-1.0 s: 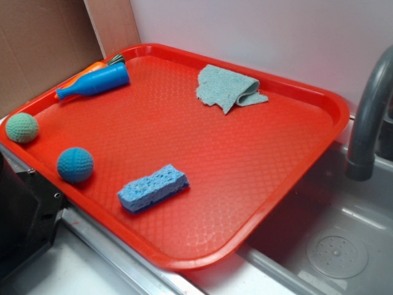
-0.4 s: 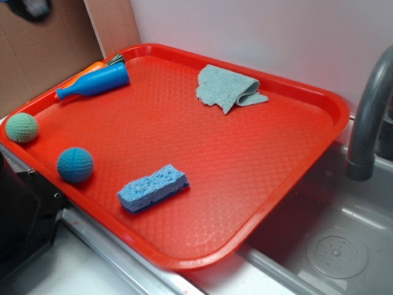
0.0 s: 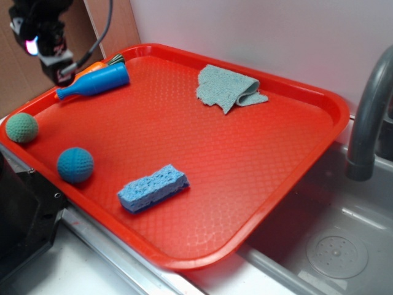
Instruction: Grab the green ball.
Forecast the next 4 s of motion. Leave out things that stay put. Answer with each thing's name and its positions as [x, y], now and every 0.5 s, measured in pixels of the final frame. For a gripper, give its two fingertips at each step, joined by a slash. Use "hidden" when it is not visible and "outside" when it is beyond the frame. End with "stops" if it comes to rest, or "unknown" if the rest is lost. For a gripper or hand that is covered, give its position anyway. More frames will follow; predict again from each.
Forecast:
green ball: [22, 128] [22, 128] [21, 128] [30, 100] [39, 71] [68, 35] [97, 22] [121, 42] [125, 52]
robot's right gripper: [36, 51]/[62, 75] [26, 69]/[41, 91] [18, 116]/[31, 135] [26, 132]/[36, 148] [42, 71]/[55, 82] [59, 10]/[82, 11] [97, 26]/[123, 22] [116, 46]/[141, 49] [117, 55]/[136, 64]

